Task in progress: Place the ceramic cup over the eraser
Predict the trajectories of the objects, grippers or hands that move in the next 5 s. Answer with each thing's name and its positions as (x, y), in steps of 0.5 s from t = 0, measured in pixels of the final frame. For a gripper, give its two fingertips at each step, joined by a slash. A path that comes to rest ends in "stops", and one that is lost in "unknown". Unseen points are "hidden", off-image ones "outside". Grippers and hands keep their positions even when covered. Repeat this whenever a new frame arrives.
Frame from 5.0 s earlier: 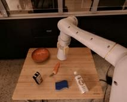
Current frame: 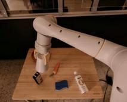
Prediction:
white ceramic cup: (42, 64) (41, 65) (41, 66) (40, 68) (40, 69) (39, 71) (39, 72) (39, 72) (38, 70) (37, 70) (35, 73)
robot's right gripper: (41, 63)/(40, 62) (41, 64)/(40, 64) (40, 66)/(39, 65) (40, 67)/(39, 67) (39, 69)/(38, 68) (39, 70)/(38, 69) (39, 71)/(38, 70) (39, 71)/(38, 71) (37, 67)/(36, 67) (36, 69)/(35, 69) (34, 72)/(33, 72)

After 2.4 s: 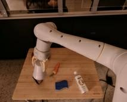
white ceramic cup: (39, 71) (39, 72) (39, 73) (38, 70) (37, 70) (35, 73) (35, 74) (36, 75) stops
robot's right gripper: (39, 70)/(38, 69) (39, 71)/(38, 70) (39, 71)/(38, 71) (37, 67)/(36, 67) (36, 69)/(35, 68) (34, 72)/(33, 72) (34, 73)/(33, 73) (34, 74)/(33, 73) (35, 74)/(34, 74) (39, 76)/(30, 72) (42, 76)/(27, 70)

